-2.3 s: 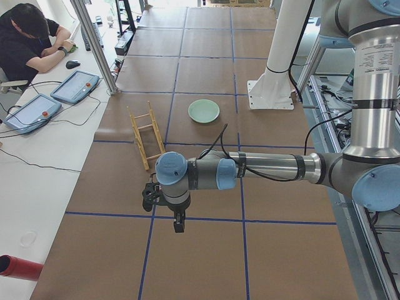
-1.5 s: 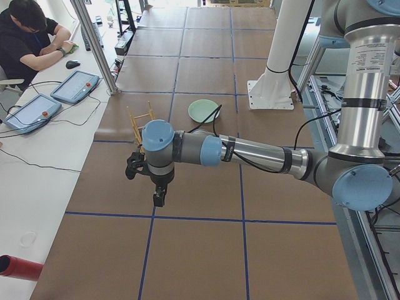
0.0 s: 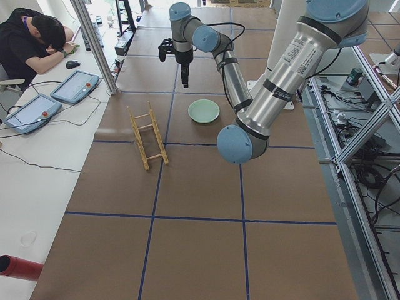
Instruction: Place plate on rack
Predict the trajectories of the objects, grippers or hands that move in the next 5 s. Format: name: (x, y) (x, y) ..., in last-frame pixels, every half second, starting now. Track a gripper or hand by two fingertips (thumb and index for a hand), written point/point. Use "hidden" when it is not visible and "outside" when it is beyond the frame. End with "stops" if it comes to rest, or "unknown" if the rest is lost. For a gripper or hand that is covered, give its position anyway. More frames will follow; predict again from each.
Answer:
light green plate: (204, 111) (204, 111) (204, 111) (204, 111) (204, 111) (204, 111) (204, 111) (204, 111) (204, 111) (204, 111) (195, 102)
robot's left gripper: (185, 88)/(187, 75) (204, 85)/(202, 74) (198, 92)/(197, 83) (199, 102)/(198, 94) (200, 106)/(200, 97) (203, 106)/(203, 98) (204, 106)/(204, 99) (204, 105)/(204, 100) (204, 105)/(204, 101) (204, 102)/(204, 102) (206, 96)/(206, 95)

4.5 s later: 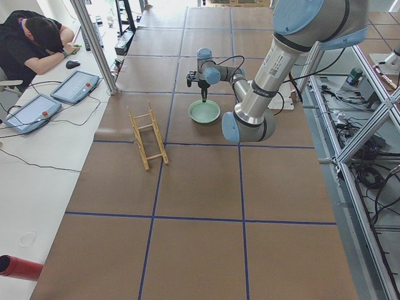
light green plate: (204, 111) (194, 101) (185, 91) (174, 85) (163, 82) (156, 82) (154, 88) (149, 90) (145, 92) (141, 93) (138, 94)
human hand on the left: (51, 51)/(47, 52) outside outside outside outside outside outside outside (35, 24)/(32, 21) (42, 30)/(40, 30) (50, 36)/(49, 39)
robot's left gripper: (204, 102)/(204, 102) (206, 95)/(206, 95) (191, 81)/(191, 81) (168, 61)/(168, 61) (161, 59)/(161, 58) (159, 60)/(160, 60) (156, 69)/(156, 68) (152, 73)/(152, 72) (149, 71)/(149, 71) (147, 71)/(147, 70) (142, 75)/(142, 75)

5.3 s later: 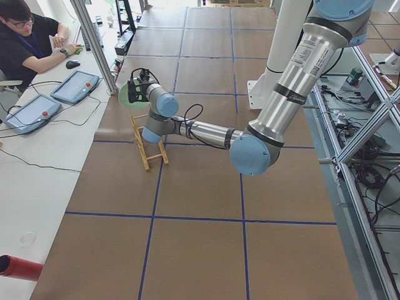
light green plate: (136, 94) (136, 98) (136, 102) (138, 105) (140, 108) stops
human hand on the left: (54, 39)/(55, 46) (45, 27)/(43, 27) (36, 16)/(33, 10) (38, 17)/(34, 12) (39, 18)/(35, 14) (39, 17)/(35, 12) (39, 15)/(36, 9) (39, 15)/(35, 8) (40, 17)/(36, 11) (42, 20)/(38, 15) (43, 21)/(39, 16)
robot's left gripper: (139, 78)/(139, 78) (137, 82)/(137, 81) (139, 85)/(139, 85) (140, 90)/(140, 89) (140, 92)/(140, 91) (138, 101)/(138, 85) (134, 104)/(134, 85) (126, 112)/(131, 93) (116, 131)/(126, 114) (114, 160)/(127, 144) (126, 185)/(138, 168)

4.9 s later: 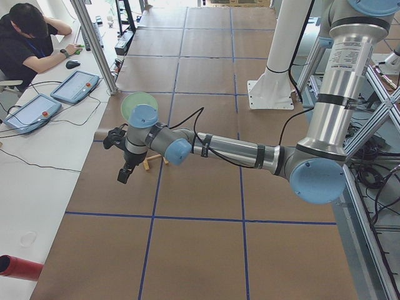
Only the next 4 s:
human hand on the left: (43, 21)/(39, 16) (44, 21)/(40, 16) (47, 16)/(45, 11) (50, 10)/(50, 6) (49, 8)/(49, 3) (44, 8)/(42, 3) (38, 8)/(34, 3) (35, 10)/(30, 5) (34, 13)/(29, 9)
robot's left gripper: (124, 182)/(136, 166) (142, 198)/(151, 179) (162, 219)/(168, 198) (172, 229)/(175, 205) stops

